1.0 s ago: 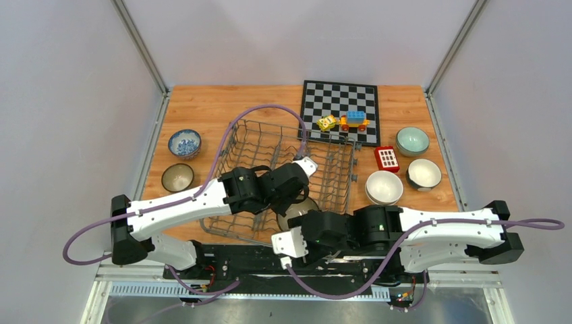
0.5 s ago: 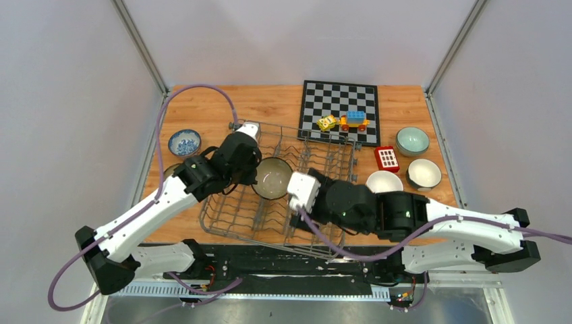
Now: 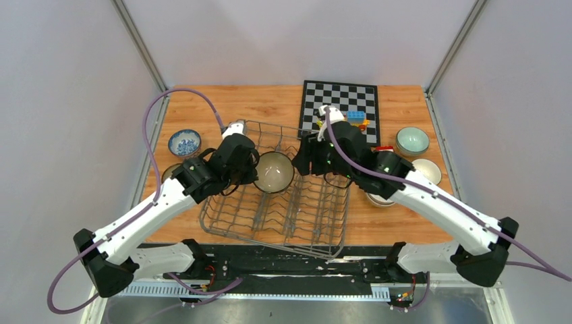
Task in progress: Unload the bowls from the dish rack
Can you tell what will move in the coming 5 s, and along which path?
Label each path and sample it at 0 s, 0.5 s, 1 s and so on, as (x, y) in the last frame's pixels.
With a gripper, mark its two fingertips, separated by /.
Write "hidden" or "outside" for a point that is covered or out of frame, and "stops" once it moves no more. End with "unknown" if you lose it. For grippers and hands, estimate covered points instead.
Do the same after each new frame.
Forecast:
dark-rimmed beige bowl: (273, 172) (273, 173) (272, 173) (272, 178) (270, 177) (271, 179) (265, 178) (220, 164) (189, 163) (180, 168) (174, 169)
robot's left gripper: (255, 172)/(255, 171) (254, 174)/(255, 174) (254, 174)/(254, 174) (249, 172)/(257, 170) (250, 173)/(256, 171) (252, 177)/(252, 177) (247, 179)/(247, 179) (199, 162)/(199, 161) (171, 173)/(171, 173) (156, 177)/(156, 177) (161, 183)/(161, 183)
robot's right gripper: (293, 160)/(308, 157) (285, 168)/(295, 166) (288, 170)/(292, 170) (290, 173)/(290, 173) (288, 172)/(288, 172) (288, 173)/(288, 173) (268, 172)/(290, 163) (307, 175)/(330, 160) (312, 203)/(331, 188) (317, 205)/(335, 189) (318, 204)/(337, 188)

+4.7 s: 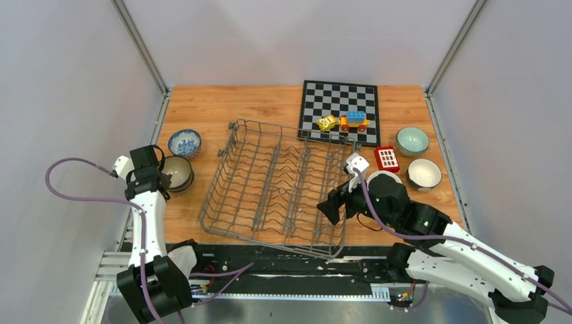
robot's left gripper: (161, 186)/(161, 186) (160, 182)/(160, 182) (163, 185)/(163, 185) (164, 186)/(164, 186) (164, 187)/(164, 187) (163, 188)/(163, 187) (162, 188)/(164, 185) (156, 190)/(162, 178) (149, 179)/(160, 157) (163, 141)/(183, 123) (205, 124)/(231, 120)
robot's right gripper: (318, 204)/(336, 188) (318, 203)/(337, 187) (317, 203)/(337, 187) (317, 202)/(336, 186) (317, 202)/(336, 186) (318, 204)/(337, 188) (319, 204)/(338, 188) (319, 204)/(338, 188) (320, 203)/(339, 187) (324, 195)/(345, 178) (329, 183)/(352, 167)

